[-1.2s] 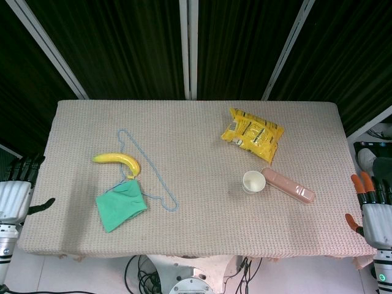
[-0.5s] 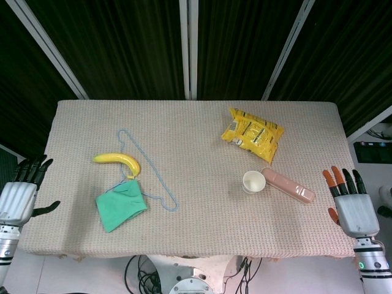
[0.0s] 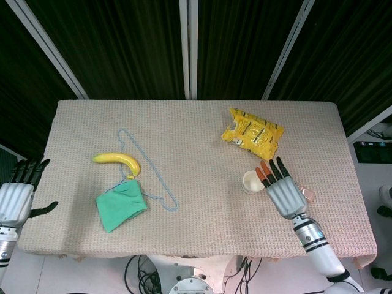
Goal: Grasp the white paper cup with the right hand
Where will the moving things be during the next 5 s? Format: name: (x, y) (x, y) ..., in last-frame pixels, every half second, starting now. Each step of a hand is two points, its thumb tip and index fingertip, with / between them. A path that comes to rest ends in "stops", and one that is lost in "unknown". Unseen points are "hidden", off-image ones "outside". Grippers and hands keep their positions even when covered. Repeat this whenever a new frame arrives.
white paper cup: (253, 183) (253, 183) (253, 183) (230, 184) (216, 186) (214, 187) (214, 187) (215, 187) (213, 187) (207, 187) (211, 189)
right robot hand: (271, 197)/(257, 168) (247, 193)/(230, 170) (247, 192)/(236, 178) (232, 191)/(224, 174) (219, 194)/(214, 167) (215, 196)/(205, 166) (210, 196)/(192, 172) (205, 196)/(185, 176) (206, 194)/(187, 175) (202, 193)/(194, 169) (208, 193)/(205, 167)

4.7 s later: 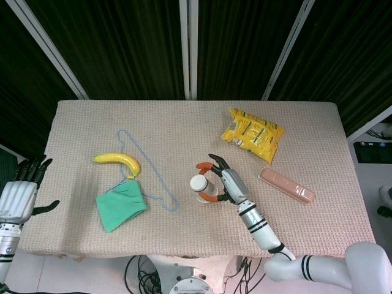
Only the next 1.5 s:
white paper cup: (204, 188) (215, 190) (224, 198) (226, 200)
right robot hand: (200, 193)/(197, 166) (213, 193)/(211, 167) (225, 203)/(225, 164) (264, 208)/(266, 162)

